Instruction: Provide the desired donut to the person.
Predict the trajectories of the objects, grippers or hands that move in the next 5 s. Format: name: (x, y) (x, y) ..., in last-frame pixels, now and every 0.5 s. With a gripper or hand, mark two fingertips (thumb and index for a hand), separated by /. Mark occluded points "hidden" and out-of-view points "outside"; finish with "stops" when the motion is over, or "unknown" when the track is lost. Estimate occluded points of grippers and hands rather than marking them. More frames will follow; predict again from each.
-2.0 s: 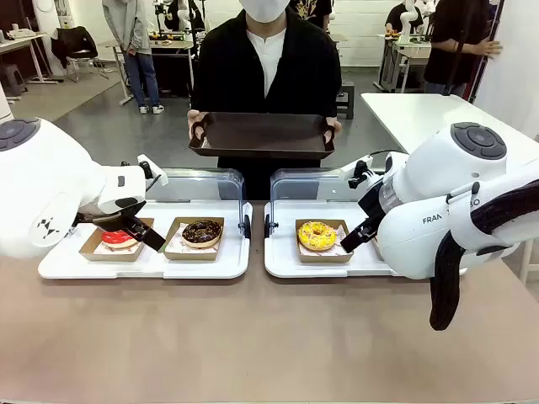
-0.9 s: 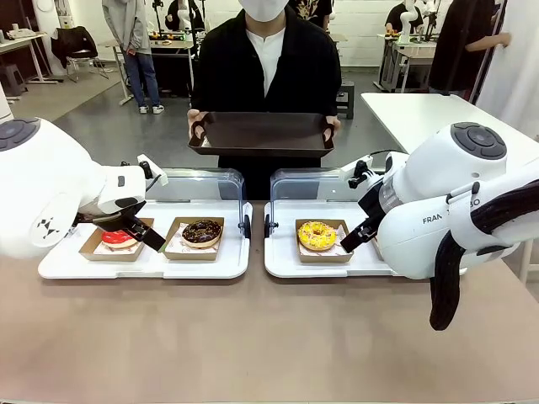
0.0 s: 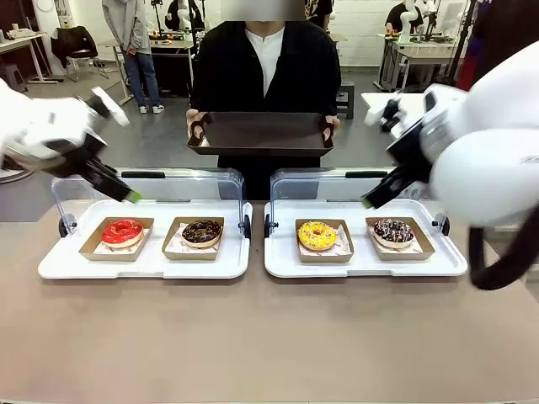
dark serving tray with handles: (260, 134) (261, 133) (263, 132) (265, 133) (269, 133) (267, 132) (266, 131) (269, 127) (273, 124) (271, 122) (265, 120)
hand on the left: (204, 114)/(199, 136) (204, 114)/(199, 135) (207, 113)/(200, 134) (210, 113)/(204, 133) (213, 112)/(207, 132) (210, 113)/(205, 133) (208, 115)/(200, 133) (190, 118)/(178, 137) (144, 125)/(133, 149) (122, 130)/(112, 155) (117, 132)/(107, 158)
hand on the right: (326, 117)/(326, 138) (327, 116)/(327, 136) (326, 116)/(328, 136) (330, 118)/(332, 138) (329, 119)/(335, 138) (325, 120)/(332, 137) (323, 119)/(330, 137) (329, 116)/(334, 134) (333, 113)/(338, 132) (333, 108)/(337, 128) (328, 104)/(333, 124)
robot's left gripper: (139, 201)/(116, 179) (56, 174)/(42, 148) (67, 179)/(53, 153) (54, 108)/(58, 104) outside/(25, 80) outside/(12, 94) outside/(24, 98) outside/(24, 103) stops
robot's right gripper: (391, 181)/(364, 204) (468, 149)/(442, 179) (455, 152)/(430, 180) (461, 87)/(462, 92) (491, 62)/(517, 62) (493, 84)/(515, 91) (492, 98)/(507, 110) stops

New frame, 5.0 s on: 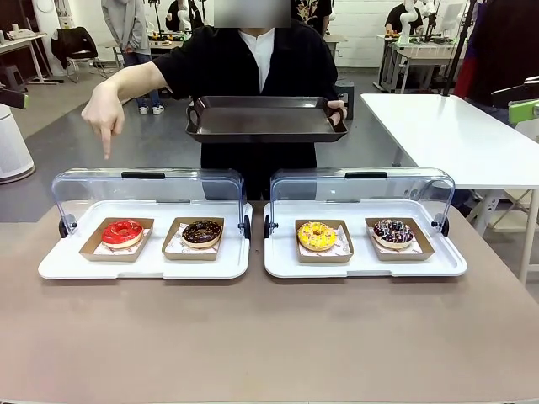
hand on the left: (117, 132)/(107, 158) (118, 132)/(106, 158) (121, 130)/(108, 156) (125, 129)/(112, 155) (130, 129)/(116, 154) (132, 130)/(118, 157) (129, 131)/(114, 157) (124, 132)/(109, 157) stops
robot's left gripper: outside/(24, 103) outside/(27, 105) (29, 146)/(59, 131) (58, 202)/(84, 181) (74, 244)/(94, 219) (79, 257)/(98, 230) (80, 256)/(98, 229) (83, 264)/(100, 237) (79, 266)/(96, 240) (83, 265)/(96, 245) (89, 261)/(93, 254)

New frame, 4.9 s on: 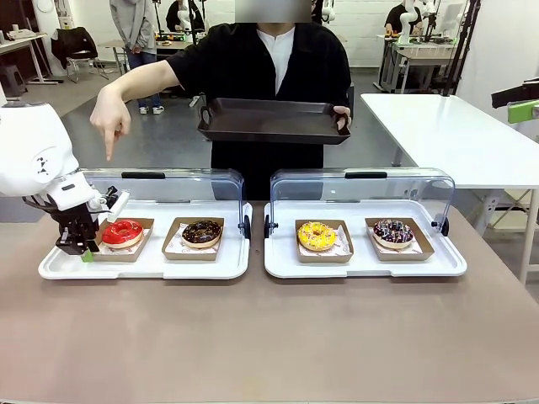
red donut in cardboard box: (119, 238) (120, 237) (108, 235) (96, 205) (97, 169) (97, 139) (95, 138) (109, 119) (157, 93) (205, 120) (207, 136)
dark serving tray with handles: (274, 121) (274, 123) (272, 122) (271, 126) (268, 130) (266, 134) (259, 149) (251, 159) (250, 159) (250, 157) (251, 154)
hand on the left: (125, 133)/(109, 160) (126, 133)/(110, 159) (124, 130)/(106, 156) (144, 126)/(130, 150) (177, 121)/(169, 143) (203, 119)/(198, 137) (187, 134)/(179, 153) (178, 141)/(168, 161) (177, 141)/(166, 161) (177, 139)/(166, 157) (176, 138)/(165, 156)
hand on the right: (334, 109)/(339, 128) (334, 109)/(339, 128) (334, 109)/(339, 128) (332, 111)/(337, 130) (330, 115)/(335, 135) (329, 118)/(334, 138) (329, 129)/(338, 153) (331, 136)/(335, 165) (330, 136)/(334, 164) (334, 133)/(337, 161) (335, 131)/(337, 159)
robot's left gripper: (90, 258)/(92, 256) (92, 255)/(92, 255) (75, 247)/(76, 246) (32, 222)/(32, 222) (37, 156)/(38, 155) (56, 149)/(56, 148) (52, 146)/(52, 146) (57, 134)/(57, 134) (114, 97)/(114, 96) (167, 121)/(167, 120) (177, 137)/(177, 137)

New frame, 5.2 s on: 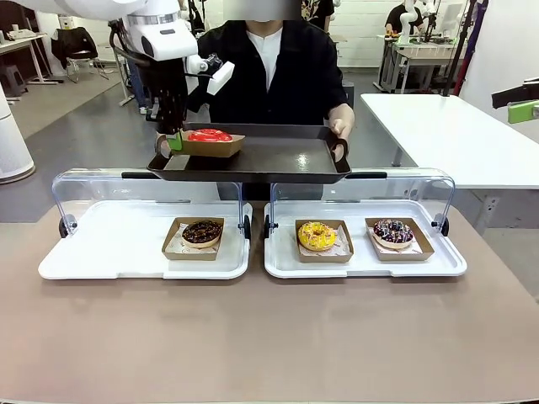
red donut in cardboard box: (208, 142) (208, 144) (207, 147) (205, 148) (204, 149) (205, 146) (207, 142) (208, 139) (218, 131) (227, 126) (228, 130)
dark serving tray with handles: (251, 153) (250, 152) (248, 151) (247, 151) (247, 152) (248, 149) (250, 146) (251, 143) (256, 136) (260, 131) (261, 134)
hand on the left: (176, 138)/(165, 155) (176, 137)/(165, 155) (175, 136)/(164, 154) (174, 136)/(163, 153) (175, 135)/(163, 153) (177, 132)/(165, 150) (178, 129)/(166, 148) (179, 126)/(168, 145) (184, 125)/(183, 137) (188, 124)/(196, 131) (190, 127)/(199, 135)
hand on the right: (335, 130)/(338, 158) (334, 130)/(336, 157) (331, 129)/(334, 156) (329, 129)/(332, 156) (327, 130)/(330, 157) (327, 128)/(332, 153) (327, 127)/(333, 150) (327, 125)/(334, 147) (324, 123)/(332, 138) (321, 121)/(328, 132) (318, 122)/(325, 137)
robot's left gripper: (178, 146)/(178, 146) (180, 152)/(180, 152) (172, 156)/(186, 139) (175, 153)/(186, 139) (171, 152)/(186, 133) (126, 136)/(149, 115) (63, 162)/(93, 134) (58, 168)/(89, 139) (59, 166)/(89, 137) (21, 133)/(48, 108) outside/(4, 108)

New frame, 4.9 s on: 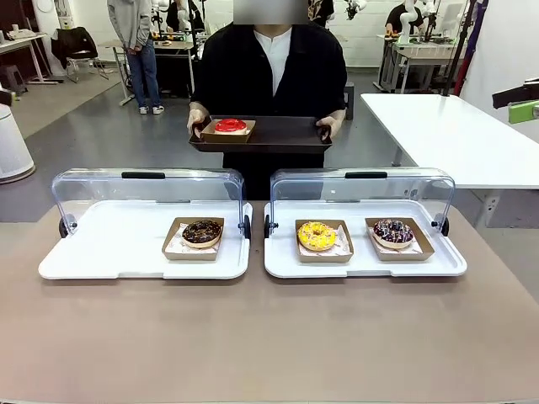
red donut in cardboard box: (228, 130) (228, 128) (227, 127) (223, 124) (219, 122) (215, 120) (211, 120) (210, 121) (217, 123) (221, 123) (224, 122)
dark serving tray with handles: (261, 135) (260, 131) (260, 130) (257, 129) (253, 127) (249, 125) (244, 125) (243, 125) (251, 127) (254, 127) (256, 127)
hand on the left: (190, 127)/(199, 136) (190, 125)/(198, 134) (188, 125)/(197, 134) (184, 122)/(193, 131) (180, 120)/(189, 128) (176, 118)/(184, 126) (172, 119)/(180, 128) (171, 119)/(179, 128) (178, 121)/(186, 130) (181, 121)/(190, 129) (184, 120)/(192, 128)
hand on the right: (318, 123)/(325, 138) (318, 120)/(327, 135) (357, 101)/(373, 93) (370, 115)/(384, 118) (384, 129)/(395, 143) (394, 139)/(404, 163) (391, 138)/(403, 160) (386, 134)/(398, 158) stops
robot's left gripper: outside/(10, 101) outside outside/(8, 141) outside/(19, 158) outside/(19, 158) outside/(14, 140) outside/(11, 135) stops
robot's right gripper: (494, 102)/(509, 115) (494, 102)/(509, 115) (494, 102)/(509, 115) (494, 102)/(509, 115) (494, 102)/(509, 115) (494, 102)/(509, 115) (494, 102)/(509, 115) (494, 102)/(509, 115) (494, 102)/(509, 115) (494, 102)/(509, 114) (463, 93)/(456, 86)

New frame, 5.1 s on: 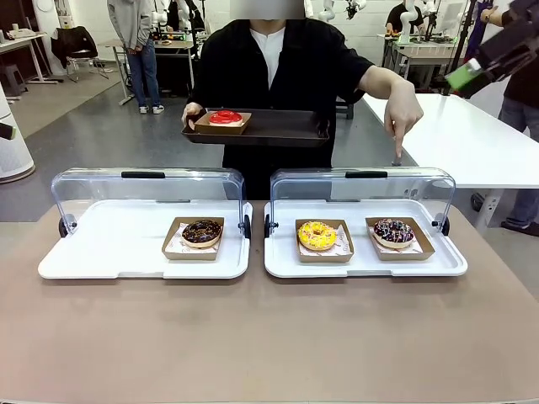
robot's right gripper: (462, 96)/(449, 87) (455, 136)/(428, 134) (451, 155)/(426, 158) (451, 152)/(424, 154) (442, 188)/(416, 191) (438, 200)/(429, 212) (428, 212)/(423, 230) (427, 218)/(422, 236) (414, 220)/(416, 243) (409, 233)/(416, 259) (413, 242)/(423, 269)

